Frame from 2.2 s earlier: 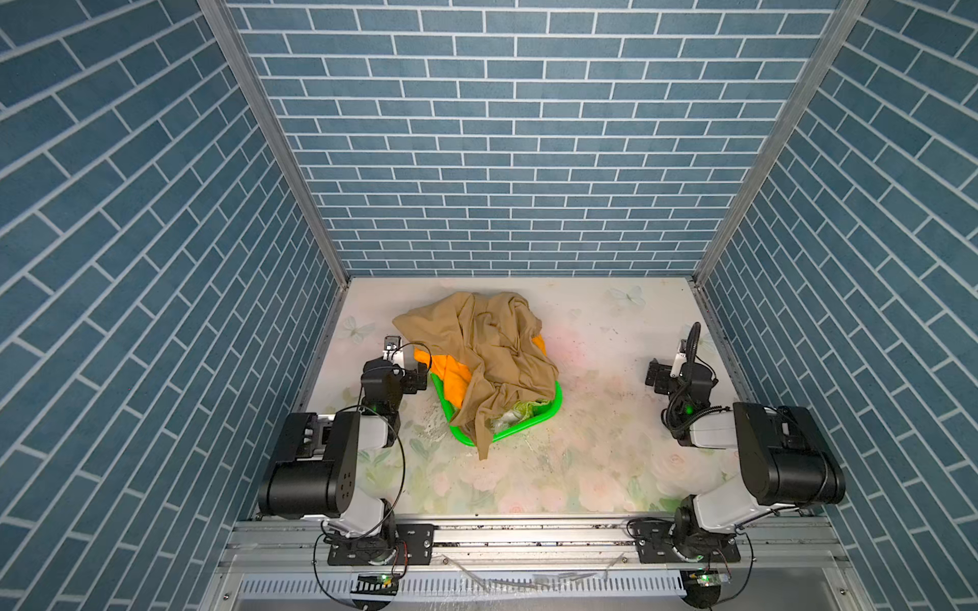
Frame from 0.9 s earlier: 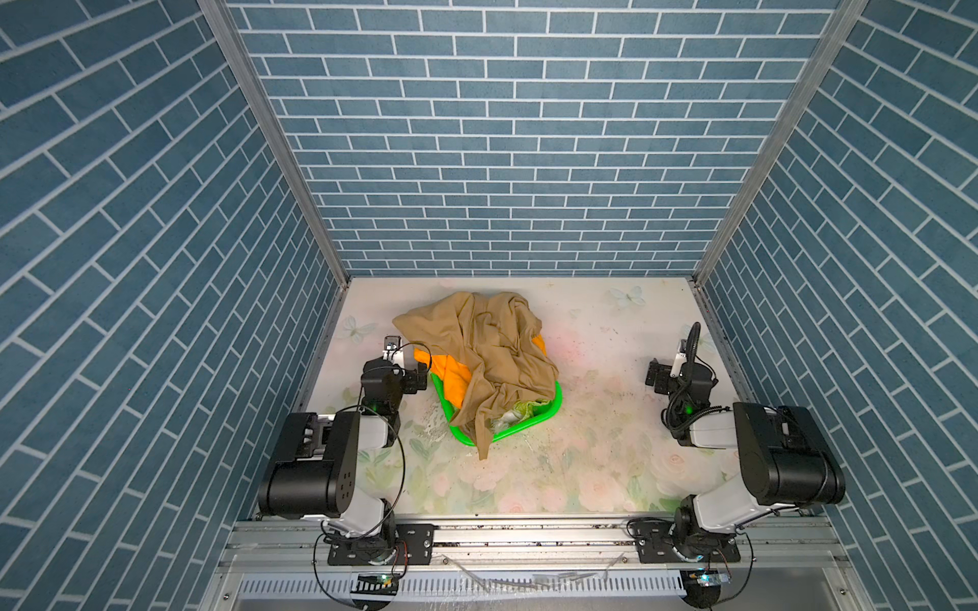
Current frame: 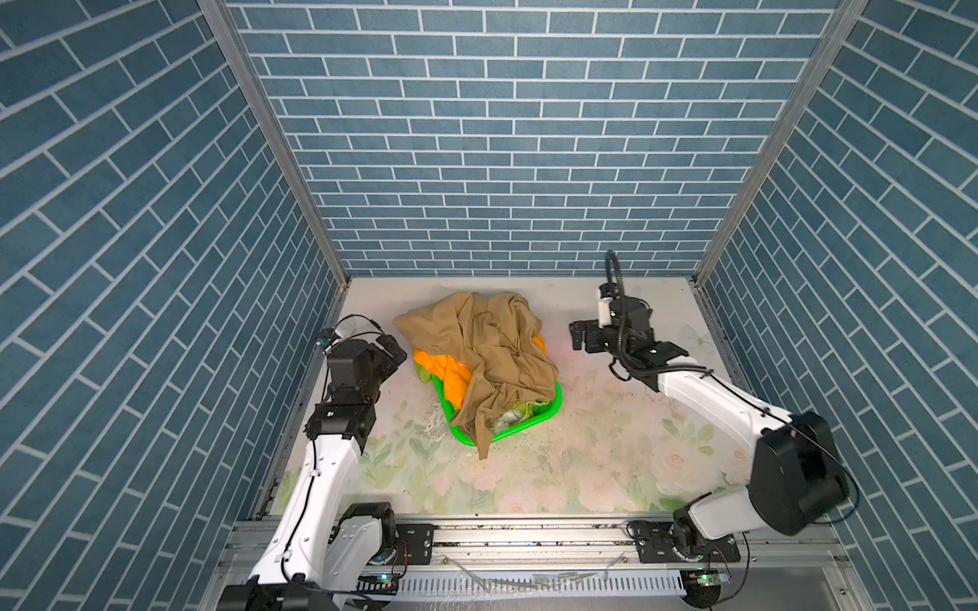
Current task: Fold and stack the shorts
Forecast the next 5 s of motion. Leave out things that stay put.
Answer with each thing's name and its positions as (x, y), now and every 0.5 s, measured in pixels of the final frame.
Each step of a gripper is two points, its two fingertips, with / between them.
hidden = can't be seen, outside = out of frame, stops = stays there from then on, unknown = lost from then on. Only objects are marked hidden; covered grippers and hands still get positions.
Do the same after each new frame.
tan drawstring shorts: (489, 354) (489, 354) (523, 348) (575, 338) (604, 330) (622, 323) (669, 313) (671, 311) stops
green plastic basket: (489, 382) (489, 382) (522, 373) (572, 359) (601, 350) (620, 345) (666, 331) (669, 328) stops
orange shorts: (478, 362) (478, 362) (513, 353) (566, 338) (597, 331) (619, 328) (666, 316) (667, 314) stops
lime green shorts: (483, 383) (483, 383) (517, 375) (568, 361) (597, 352) (616, 345) (660, 331) (662, 328) stops
robot's left gripper: (363, 366)/(394, 339) (404, 388)/(430, 362) (430, 391)/(458, 371) (456, 369)/(484, 353) (457, 372)/(485, 355) (475, 370)/(502, 352) (506, 363)/(537, 350) (515, 357)/(552, 352) (528, 340)/(565, 341) (532, 323)/(570, 328) (529, 327)/(567, 335)
robot's right gripper: (570, 327)/(605, 323) (518, 350)/(538, 347) (576, 349)/(585, 349) (599, 321)/(641, 321) (521, 335)/(555, 331) (576, 342)/(580, 341) (624, 336)/(629, 334) (617, 332)/(636, 323) (617, 309)/(638, 305) stops

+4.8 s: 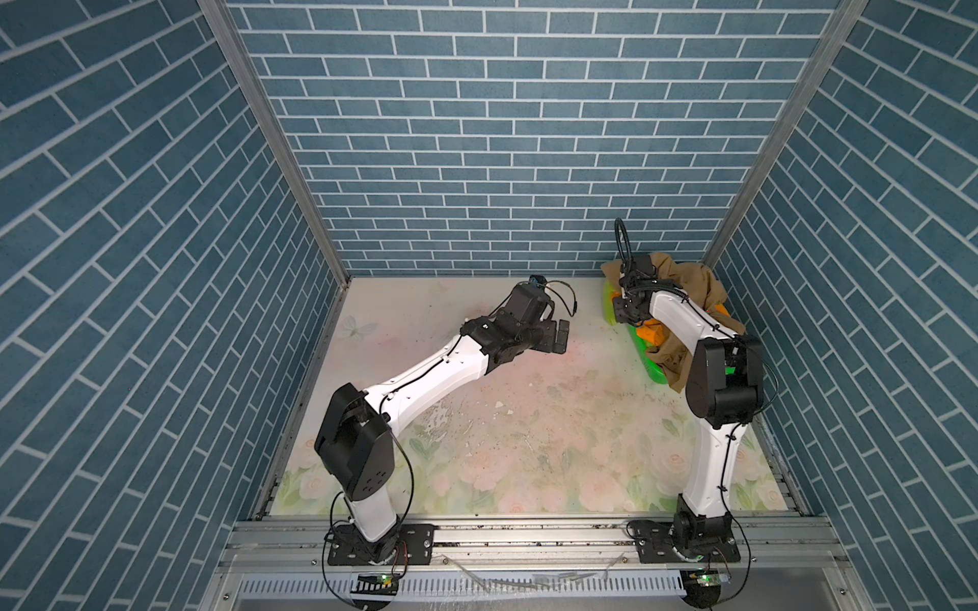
tan drawstring shorts: (677, 309) (677, 309) (674, 310) (674, 310) (675, 313) (654, 287) (550, 338) (509, 359) (510, 357) (525, 352) (536, 358)
robot's left gripper: (529, 324)/(568, 332) (530, 329)/(568, 336) (539, 320)/(577, 327) (558, 319)/(594, 329) (554, 323)/(590, 335) (517, 299)/(557, 304) (435, 314)/(473, 301) (447, 340)/(482, 328) (438, 363)/(472, 349) (461, 388)/(491, 372) (467, 389)/(497, 373)
robot's right gripper: (623, 314)/(634, 312) (623, 314)/(636, 312) (654, 284)/(693, 291) (669, 320)/(691, 335) (689, 306)/(690, 307) (653, 237)/(654, 238) (551, 273)/(561, 274) (545, 353)/(577, 353) (513, 385)/(524, 382) (611, 367)/(612, 367) (562, 350)/(597, 348)

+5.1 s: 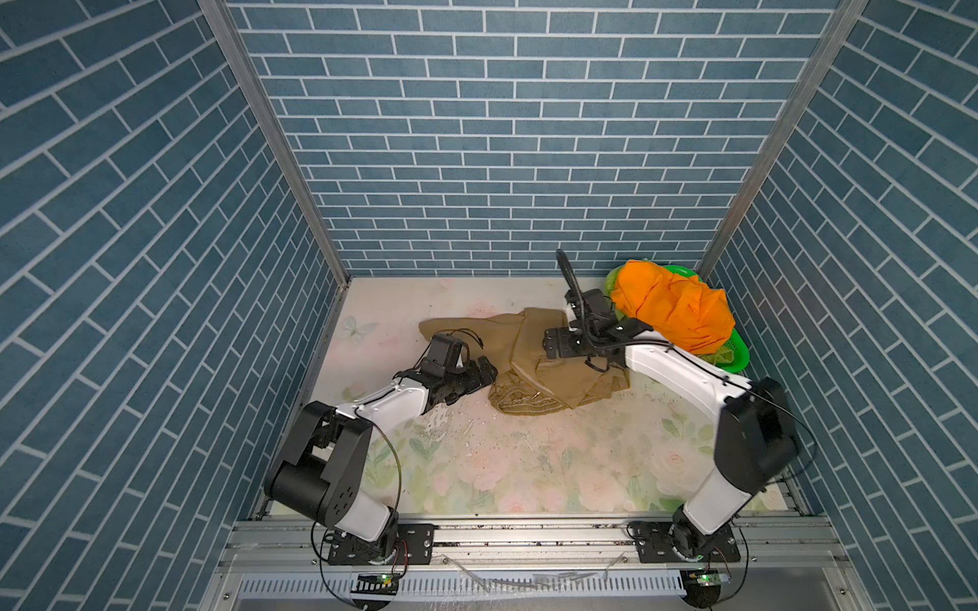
tan drawstring shorts: (538, 359) (538, 362) (544, 359) (552, 357) (541, 350) (510, 333) (512, 336) (513, 336) (555, 359) stops
robot's left gripper: (468, 388)/(497, 372) (464, 389)/(494, 375) (473, 392)/(503, 380) (487, 405)/(519, 395) (505, 397)/(507, 397) (441, 305)/(453, 304) (426, 358)/(457, 342) (441, 352)/(467, 332) (450, 335)/(475, 316) (477, 299)/(503, 291) (483, 307)/(504, 303)
robot's right gripper: (543, 345)/(577, 341) (518, 358)/(532, 354) (600, 324)/(601, 324) (631, 347)/(655, 347) (622, 354)/(649, 356) (580, 360)/(613, 358) (550, 334)/(583, 331) (551, 343)/(553, 343) (602, 399)/(619, 395) (597, 378)/(633, 376) (598, 372)/(634, 373)

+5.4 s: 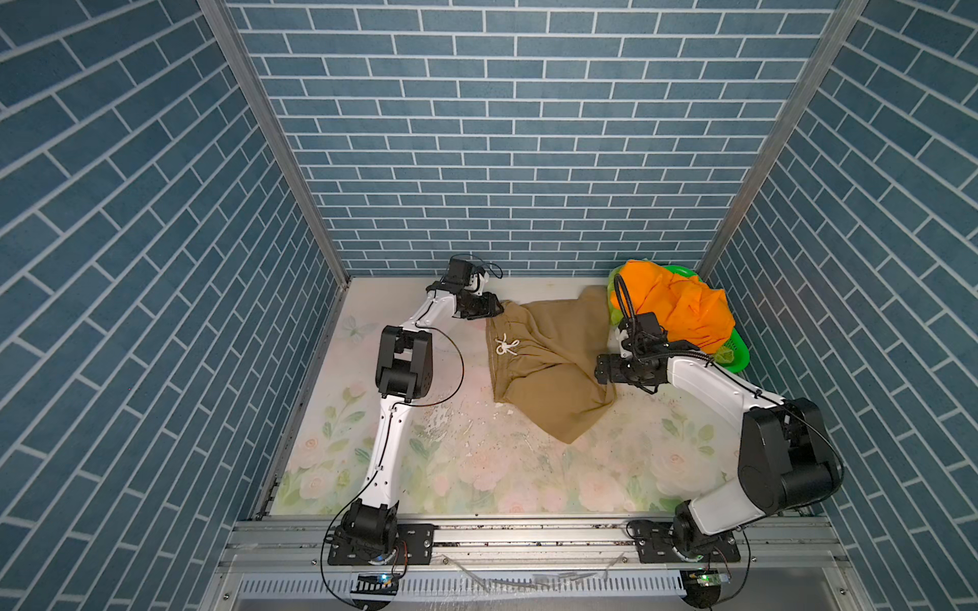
tan drawstring shorts: (555, 359) (553, 359) (551, 359) (539, 357) (529, 367) (501, 367) (501, 367) (501, 355) (500, 325) (499, 296) (499, 294)
robot's left gripper: (489, 312)/(503, 310) (495, 312)/(496, 311) (488, 314)/(489, 314) (457, 325)/(458, 325) (449, 311)/(450, 311) (416, 315)/(417, 315) (417, 316)/(418, 315) (423, 315)/(425, 315) (428, 314)/(429, 314) (412, 247)/(413, 246) (410, 286)/(411, 286)
robot's right gripper: (596, 374)/(631, 376) (604, 343)/(638, 349) (578, 319)/(607, 328) (580, 322)/(584, 323) (586, 352)/(587, 353) (579, 312)/(608, 320) (562, 315)/(590, 324) (561, 308)/(581, 314) (570, 308)/(571, 308) (624, 231)/(625, 231) (613, 311)/(614, 312)

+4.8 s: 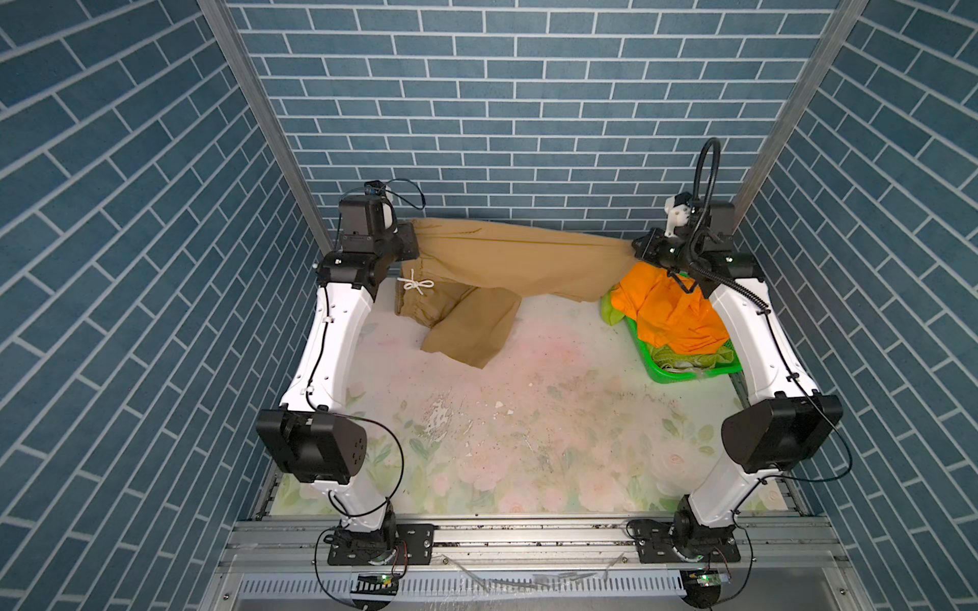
tan drawstring shorts: (498, 278) (500, 318) (501, 342) (501, 340) (498, 333) (498, 342) (497, 344) (495, 344) (486, 323) (495, 276) (524, 249)
robot's left gripper: (404, 235)/(405, 234) (414, 345)/(416, 345) (420, 348)/(421, 347) (424, 349)/(425, 348) (412, 319)/(413, 318) (418, 362)/(419, 361) (416, 361)/(417, 359) (417, 361)/(417, 360) (414, 319)/(414, 318) (397, 221)/(397, 220) (359, 164)/(360, 163)
robot's right gripper: (634, 244)/(635, 245) (598, 371)/(600, 371) (591, 365)/(618, 377) (591, 369)/(597, 373) (610, 325)/(611, 325) (606, 384)/(626, 392) (581, 377)/(604, 402) (579, 372)/(584, 384) (597, 318)/(597, 319) (628, 205)/(629, 205) (732, 146)/(733, 147)

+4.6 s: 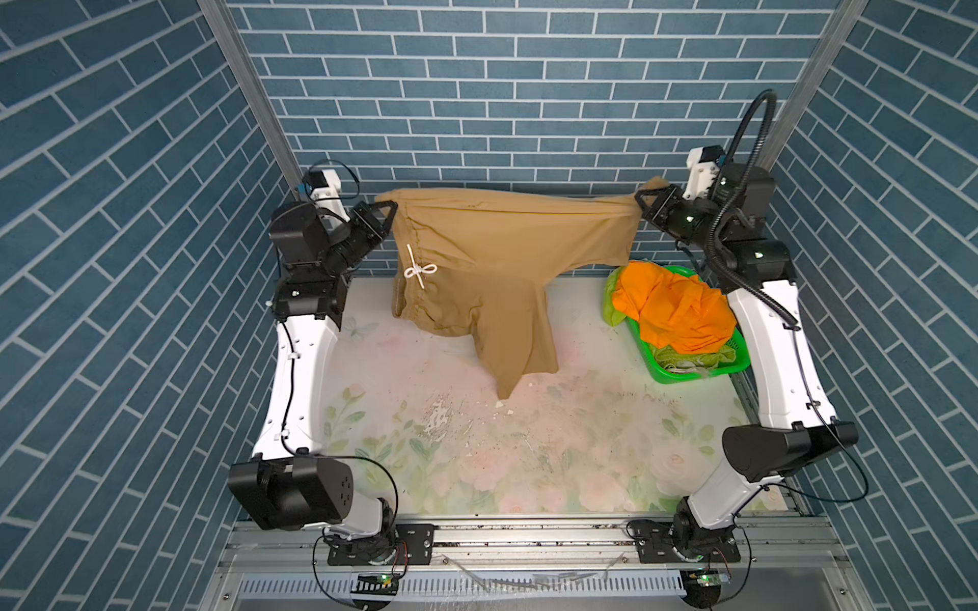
tan drawstring shorts: (498, 266) (530, 244) (515, 361) (506, 370) (498, 350) (499, 361) (494, 363) (492, 362) (497, 353) stops
robot's left gripper: (391, 203)/(391, 202) (363, 174)/(364, 174) (417, 322)/(417, 321) (412, 292)/(413, 291) (407, 294)/(407, 293) (403, 310)/(403, 309) (388, 318)/(389, 317) (388, 318)/(389, 317) (392, 322)/(392, 320) (398, 321)/(399, 320) (427, 331)/(428, 330)
robot's right gripper: (640, 194)/(641, 194) (719, 140)/(720, 140) (588, 281)/(589, 282) (584, 253)/(585, 253) (584, 272)/(585, 272) (574, 303)/(575, 303) (576, 321)/(597, 326) (569, 362)/(589, 367) (568, 322)/(576, 324) (569, 374)/(602, 378) (557, 403)/(583, 406)

